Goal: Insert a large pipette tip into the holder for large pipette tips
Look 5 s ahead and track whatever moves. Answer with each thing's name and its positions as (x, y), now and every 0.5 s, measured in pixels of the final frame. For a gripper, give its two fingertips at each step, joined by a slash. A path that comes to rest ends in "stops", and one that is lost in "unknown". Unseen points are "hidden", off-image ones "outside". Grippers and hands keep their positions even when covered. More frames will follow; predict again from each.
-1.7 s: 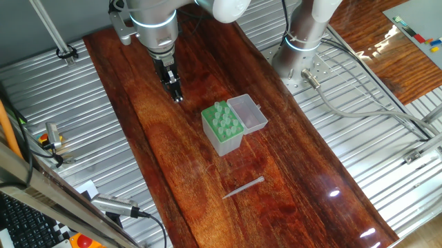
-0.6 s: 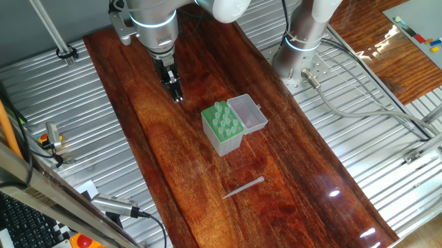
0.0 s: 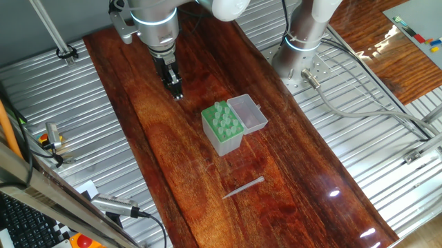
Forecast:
gripper: (177, 99)/(165, 79) (175, 95)/(168, 86) (172, 91)/(171, 91) (172, 91)/(172, 91) (171, 91)/(171, 91) (171, 91)/(171, 91) (171, 91)/(171, 91) (172, 96)/(172, 96) (182, 116)/(182, 116) (183, 117)/(183, 117) (191, 129)/(191, 129)

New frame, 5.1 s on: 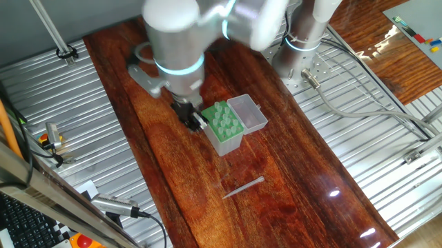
gripper: (194, 132)/(194, 132) (202, 139)/(202, 139) (203, 140)/(203, 140) (221, 151)/(220, 150) (223, 153)/(220, 149) (230, 158)/(227, 154) (242, 167)/(238, 162) (242, 167)/(238, 163) (250, 181)/(242, 171) stops

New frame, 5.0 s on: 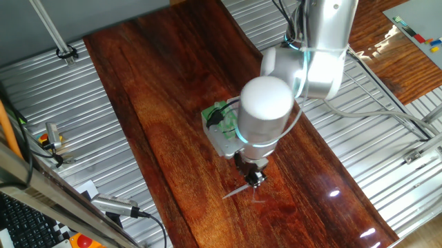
large clear pipette tip: (246, 187) (246, 187) (246, 187) (246, 187) (246, 187) (246, 187) (246, 187) (246, 187) (247, 189) (244, 183) (241, 178)
gripper: (250, 183)/(243, 173) (247, 184)/(243, 178) (249, 185)/(241, 175) (257, 181)/(250, 172) (261, 183)/(250, 169) (262, 185)/(253, 174) (265, 187)/(254, 173) (262, 187)/(255, 177) (258, 185)/(255, 180) (254, 181)/(253, 180) (251, 171)/(249, 169)

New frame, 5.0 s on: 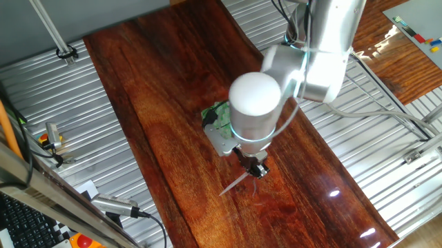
large clear pipette tip: (241, 178) (240, 180) (241, 180) (239, 165) (238, 163) (237, 160) (234, 152) (231, 144) (226, 137) (219, 128) (212, 120)
gripper: (251, 173)/(250, 171) (250, 173)/(248, 172) (250, 173)/(249, 171) (251, 164)/(249, 162) (249, 153)/(247, 151) (248, 154)/(247, 152) (245, 141)/(243, 139) (241, 134)/(239, 132) (239, 132)/(238, 130) (227, 116)/(225, 114) (222, 111)/(220, 110)

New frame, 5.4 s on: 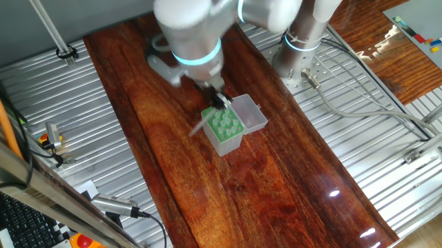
large clear pipette tip: (208, 116) (198, 101) (199, 99) (199, 93) (199, 87) (202, 84) (207, 81) (213, 79) (214, 78) stops
gripper: (218, 106)/(216, 105) (205, 93)/(203, 92) (205, 92)/(203, 91) (204, 89)/(202, 88) (205, 80)/(203, 78) (205, 78)/(203, 77) (213, 72)/(211, 71) (218, 69)/(216, 68) (219, 68)/(216, 67) (221, 65)/(219, 64) (221, 64)/(219, 63)

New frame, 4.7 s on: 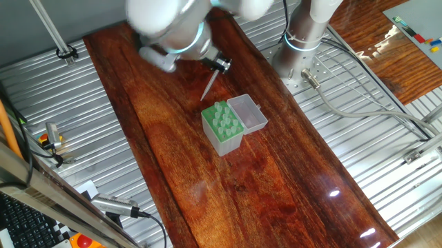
gripper: (220, 66)/(218, 64) (221, 63)/(219, 62) (222, 63)/(220, 62) (221, 63)/(219, 62) (222, 63)/(220, 62) (223, 58)/(221, 56) (228, 61)/(226, 60) (228, 63)/(226, 61) (228, 62)/(226, 61) (227, 64)/(225, 63) (228, 67)/(226, 66)

